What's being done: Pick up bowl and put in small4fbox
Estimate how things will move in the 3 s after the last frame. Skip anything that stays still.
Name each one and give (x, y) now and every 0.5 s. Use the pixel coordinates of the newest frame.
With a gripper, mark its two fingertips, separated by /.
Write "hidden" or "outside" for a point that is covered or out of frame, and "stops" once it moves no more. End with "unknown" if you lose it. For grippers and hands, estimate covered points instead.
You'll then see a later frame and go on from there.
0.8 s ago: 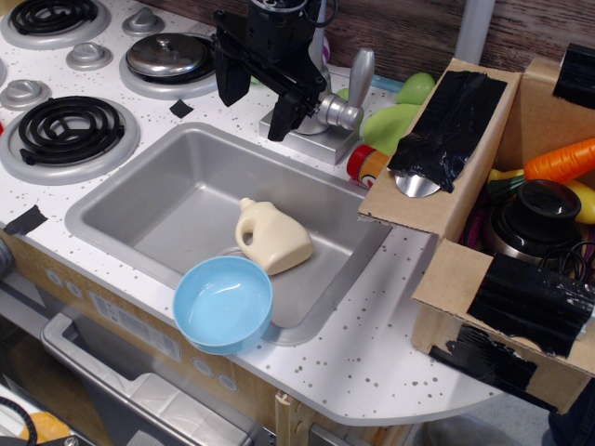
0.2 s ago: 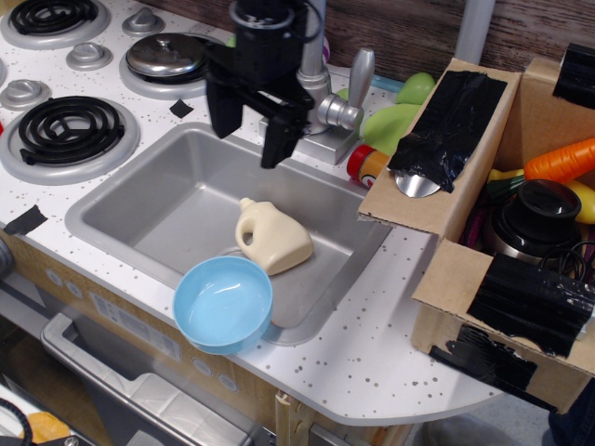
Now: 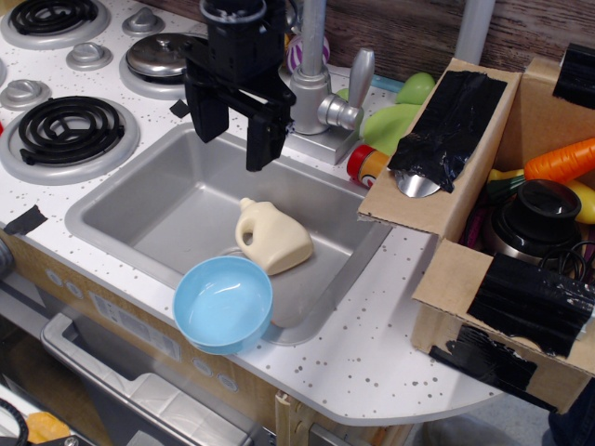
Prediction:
light blue bowl: (223, 306) (223, 306) (223, 306) (224, 304) (230, 297) (250, 219) (371, 162)
black robot gripper: (206, 140)/(253, 170) (175, 191)/(220, 221) (163, 255)/(207, 283) (176, 277)/(212, 301) (193, 294)/(200, 298) (200, 222)/(208, 226) (301, 171)/(315, 170)

